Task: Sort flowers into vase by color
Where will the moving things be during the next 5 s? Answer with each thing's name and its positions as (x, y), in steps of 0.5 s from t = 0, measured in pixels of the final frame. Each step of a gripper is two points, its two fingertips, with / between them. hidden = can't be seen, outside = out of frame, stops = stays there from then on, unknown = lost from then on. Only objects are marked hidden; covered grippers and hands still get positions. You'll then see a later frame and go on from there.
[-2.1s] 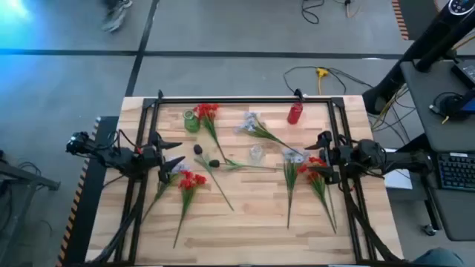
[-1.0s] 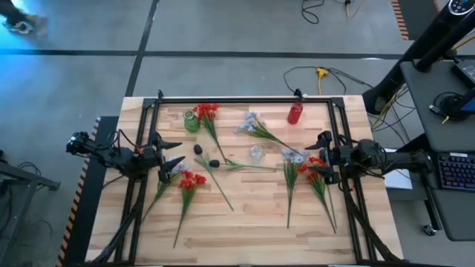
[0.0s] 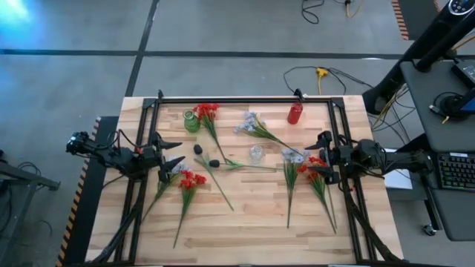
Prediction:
robot's left gripper: (182, 145)/(185, 157) (181, 144)/(182, 153) (182, 144)/(182, 152) (185, 145)/(184, 154) (197, 154)/(201, 163) (192, 175)/(199, 183) (170, 181)/(177, 189) (163, 183)/(171, 190) (158, 183)/(167, 189) stops
robot's right gripper: (304, 169)/(301, 152) (305, 161)/(300, 149) (302, 156)/(299, 145) (304, 152)/(301, 140) (297, 150)/(296, 138) (294, 152)/(295, 139) (292, 152)/(294, 140) (289, 154)/(291, 143) stops

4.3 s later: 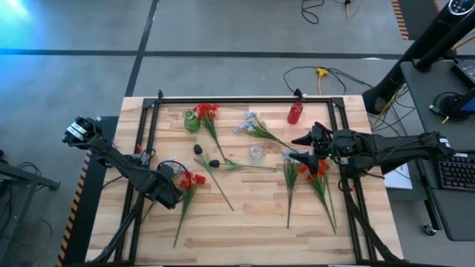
light blue flower bunch: (164, 183) (164, 183) (165, 184) (165, 184) (176, 171) (187, 159) (210, 144) (221, 128) (204, 110) (190, 95) (189, 91)
robot's left gripper: (159, 184)/(167, 190) (159, 185)/(167, 190) (159, 186)/(167, 191) (163, 188)/(163, 189) (166, 186)/(166, 186) (186, 166)/(186, 167) (208, 151)/(208, 151) (225, 126)/(225, 126) (208, 112)/(208, 112) (191, 92)/(191, 92) (191, 89)/(191, 89)

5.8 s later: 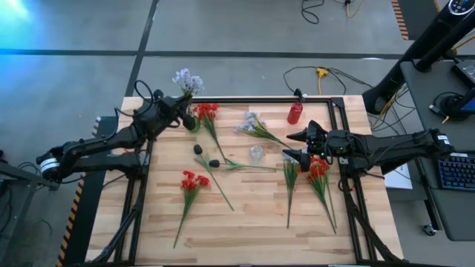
light blue flower bunch: (189, 93) (187, 95) (186, 96) (185, 96) (185, 96) (187, 98) (189, 100) stops
robot's left gripper: (190, 95)/(191, 95) (188, 96)/(189, 97) (187, 97)/(188, 98) (187, 97)/(187, 98) (185, 96)/(189, 99) (183, 96)/(191, 101) (182, 98)/(192, 104) (182, 101)/(191, 108) (182, 106)/(191, 113) (181, 111)/(189, 118) (190, 126)/(196, 134)

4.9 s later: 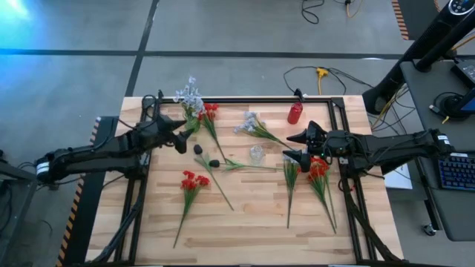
robot's left gripper: (187, 122)/(194, 130) (194, 141)/(199, 150) (194, 145)/(197, 155) (196, 150)/(198, 160) (198, 151)/(198, 164) (198, 151)/(198, 163) (198, 147)/(199, 160) (197, 142)/(199, 155) (197, 141)/(199, 154) (191, 129)/(196, 142) (190, 126)/(195, 139)
robot's right gripper: (282, 151)/(286, 139) (277, 153)/(281, 141) (289, 154)/(299, 146) (291, 176)/(301, 166) (287, 199)/(295, 187) (294, 208)/(305, 198) (307, 202)/(320, 193) (312, 197)/(324, 189) (312, 197)/(322, 190) (314, 194)/(318, 191) (314, 193)/(315, 193)

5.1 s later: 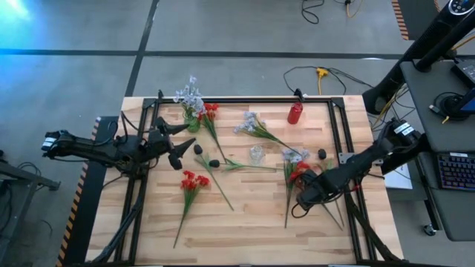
red flower bunch: (312, 189) (297, 182) (285, 164) (274, 146) (263, 128) (269, 121) (263, 125) (258, 128) (256, 131) (255, 133) (254, 135)
robot's right gripper: (313, 194)/(313, 194) (295, 186)/(296, 186) (273, 166)/(273, 165) (246, 156)/(247, 155) (255, 135)/(255, 134) (261, 126)/(261, 126) (257, 130)/(257, 130) (254, 133)/(254, 133) (252, 136)/(252, 135) stops

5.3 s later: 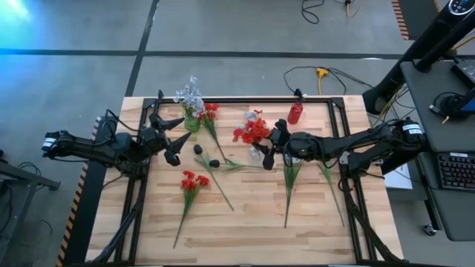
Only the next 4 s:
robot's left gripper: (184, 120)/(190, 133) (185, 121)/(191, 133) (195, 126)/(200, 138) (204, 134)/(209, 148) (207, 164)/(207, 178) (214, 178)/(212, 191) (219, 185)/(215, 197) (221, 182)/(217, 191) (219, 187)/(217, 191)
robot's right gripper: (251, 142)/(255, 134) (258, 142)/(263, 132) (271, 144)/(277, 135) (277, 144)/(283, 135) (280, 153)/(285, 143) (280, 157)/(284, 147) (283, 161)/(287, 152) (284, 167)/(287, 158) (284, 167)/(287, 158)

